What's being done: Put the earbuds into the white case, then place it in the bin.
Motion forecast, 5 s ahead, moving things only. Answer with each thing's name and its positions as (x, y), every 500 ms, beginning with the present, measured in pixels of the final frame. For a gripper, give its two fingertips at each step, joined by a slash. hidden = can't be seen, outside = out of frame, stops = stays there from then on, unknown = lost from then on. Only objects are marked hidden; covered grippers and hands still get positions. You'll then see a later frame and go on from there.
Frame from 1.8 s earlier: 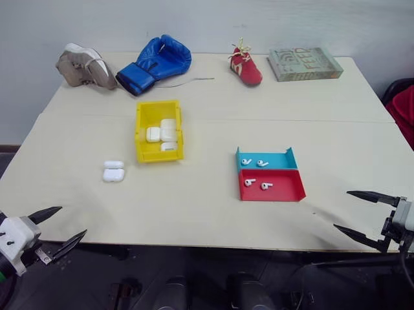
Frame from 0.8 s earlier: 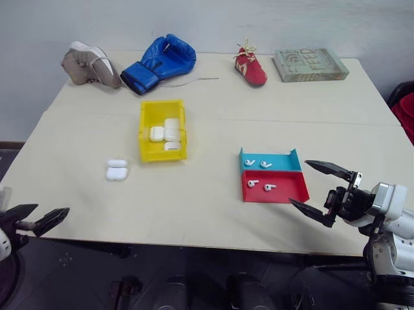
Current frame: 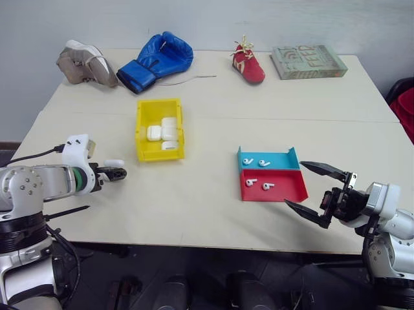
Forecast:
white earbud case: (114, 170) (117, 169) (117, 169) (115, 162) (173, 167) (225, 179) (224, 187) (218, 190) stops
left gripper: (123, 176)/(127, 172) (128, 176)/(132, 173) (127, 176)/(131, 173) (117, 165)/(128, 169) (170, 162)/(185, 181) (221, 168)/(236, 198) (221, 175)/(234, 205) (214, 180)/(228, 208) stops
right gripper: (299, 162)/(284, 200) (299, 163)/(283, 201) (299, 165)/(281, 202) (304, 169)/(287, 205) (343, 198)/(323, 230) (329, 192)/(313, 223) (286, 179)/(281, 200) (271, 181)/(270, 195) (266, 180)/(266, 194) (266, 181)/(266, 192) (266, 183)/(266, 190)

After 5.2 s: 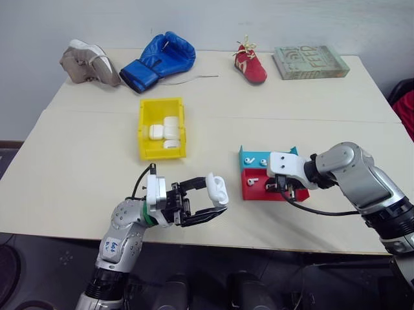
white earbud case: (217, 191) (228, 175) (237, 176) (237, 175) (240, 175) (234, 168) (216, 175) (207, 180) stops
white earbud: (270, 187) (272, 171) (257, 149) (245, 158) (245, 159) (237, 158) (219, 167) (209, 171) stops
left gripper: (214, 180)/(228, 208) (223, 164)/(240, 194) (233, 164)/(249, 199) (233, 163)/(249, 198) (235, 163)/(250, 198) (228, 157)/(245, 190) (212, 166)/(227, 194) (204, 171)/(218, 196) stops
right gripper: (266, 183)/(266, 190) (266, 165)/(265, 175) (250, 139)/(248, 152) (239, 149)/(237, 161) (241, 150)/(238, 163) (257, 139)/(250, 184) (282, 141)/(274, 177) (284, 135)/(278, 166) (271, 140)/(269, 163) (263, 150)/(265, 165) (257, 155)/(261, 165)

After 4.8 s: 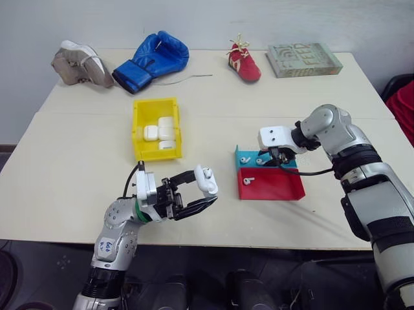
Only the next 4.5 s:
white earbud case: (207, 182) (204, 181) (204, 180) (209, 166) (213, 166) (218, 166) (211, 163) (221, 182) (222, 188) (177, 133)
white earbud: (208, 173) (205, 172) (204, 171) (210, 157) (216, 157) (221, 156) (213, 155) hidden hidden hidden
white earbud: (261, 162) (262, 162) (261, 161) (264, 136) (245, 151) (225, 165) (217, 166) hidden hidden hidden
left gripper: (202, 174)/(218, 198) (200, 173)/(215, 196) (199, 172)/(215, 195) (203, 158)/(221, 182) (209, 158)/(226, 182) (215, 158)/(230, 183) (207, 156)/(222, 179) (220, 171)/(225, 197) (221, 175)/(225, 201) (170, 127)/(186, 143)
right gripper: (258, 154)/(262, 165) (257, 155)/(260, 165) (257, 158)/(259, 165) (259, 132)/(257, 141) (242, 146)/(238, 156) (224, 160)/(219, 170) (251, 167)/(249, 183) (238, 175)/(237, 182) (249, 191)/(249, 194) (305, 166)/(290, 182)

